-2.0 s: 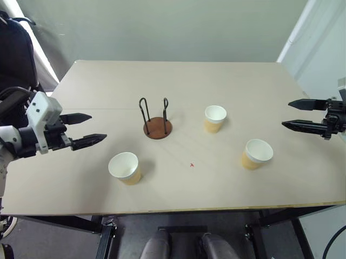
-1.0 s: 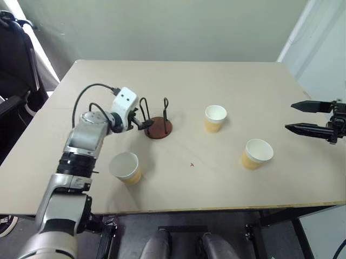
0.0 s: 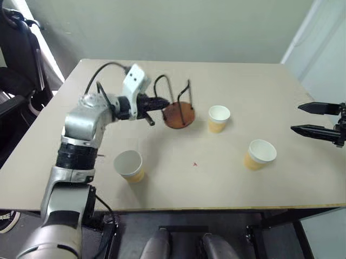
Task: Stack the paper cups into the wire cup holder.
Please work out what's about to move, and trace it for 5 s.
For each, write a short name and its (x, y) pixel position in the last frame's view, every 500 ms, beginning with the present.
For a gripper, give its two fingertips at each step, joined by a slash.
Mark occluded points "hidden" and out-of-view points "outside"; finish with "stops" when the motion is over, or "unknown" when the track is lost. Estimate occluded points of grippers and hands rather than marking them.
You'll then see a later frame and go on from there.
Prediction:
wire cup holder with wooden base: (176, 105) (187, 131) (198, 157) (198, 163) (197, 163) (198, 163) (197, 162) (197, 162) (195, 162) stops
tan and white paper cup: (260, 155) (260, 155) (260, 155) (259, 155) (258, 155) (259, 155) (257, 155) (254, 156) (226, 147) (204, 139) (197, 151)
tan and white paper cup: (130, 167) (130, 167) (130, 167) (129, 168) (128, 169) (129, 168) (127, 168) (126, 168) (125, 169) stops
left gripper: (169, 101)/(170, 104) (182, 124)/(182, 129) (195, 147)/(195, 154) (185, 140)/(184, 156) (162, 125)/(163, 149) (144, 125)/(144, 154) (142, 126)/(144, 155) (138, 126)/(142, 154) (135, 126)/(141, 154) stops
right gripper: (297, 107)/(290, 127) (299, 107)/(292, 128) (300, 108)/(293, 128) (292, 116)/(286, 138) (278, 130)/(276, 155) (256, 149)/(258, 175) (250, 154)/(251, 180) (252, 158)/(250, 165) (229, 149)/(226, 157) (211, 141)/(208, 151) (212, 122)/(213, 139)

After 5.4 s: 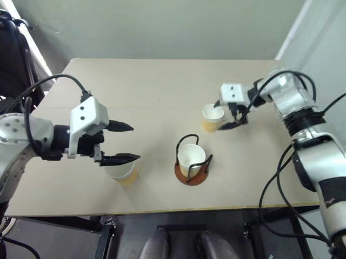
tan and white paper cup: (212, 118) (213, 119) (210, 106) (201, 122) (194, 138) (189, 151) (187, 155) (187, 157) (187, 158) (188, 158) (192, 157)
tan and white paper cup: (122, 169) (121, 170) (120, 170) (119, 170) (119, 169) (119, 169) (118, 170) (118, 171) (118, 171) (120, 169) (164, 117)
left gripper: (134, 129)/(141, 156) (134, 132)/(142, 160) (134, 131)/(141, 159) (139, 131)/(143, 161) (131, 134)/(134, 167) (127, 139)/(130, 171) (127, 147)/(128, 178) (127, 155)/(125, 184) (125, 165)/(122, 190) (124, 172)/(125, 181) (164, 125)/(167, 133)
right gripper: (214, 107)/(217, 129) (211, 121)/(212, 131) (216, 110)/(213, 117) (210, 124)/(207, 134) (200, 140)/(199, 149) (194, 143)/(203, 155) (215, 133)/(226, 153) (242, 120)/(253, 148) (259, 112)/(269, 144) (259, 112)/(268, 144) (264, 111)/(273, 146)

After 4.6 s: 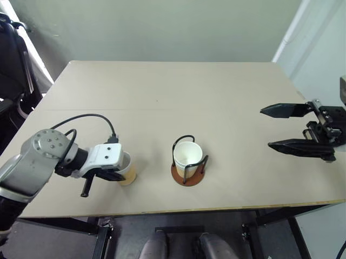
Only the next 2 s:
wire cup holder with wooden base: (189, 163) (194, 162) (197, 163) stops
tan and white paper cup: (187, 162) (192, 161) (196, 162) stops
tan and white paper cup: (188, 158) (193, 157) (196, 159) (199, 158) (200, 159)
tan and white paper cup: (120, 168) (175, 104) (192, 132) (197, 142) (201, 152)
left gripper: (124, 174)/(125, 179) (174, 113)/(177, 121) (188, 138)/(190, 147) (196, 137)/(190, 155) (206, 137)/(187, 161)
right gripper: (259, 112)/(268, 144) (265, 111)/(274, 147) (265, 116)/(271, 154) stops

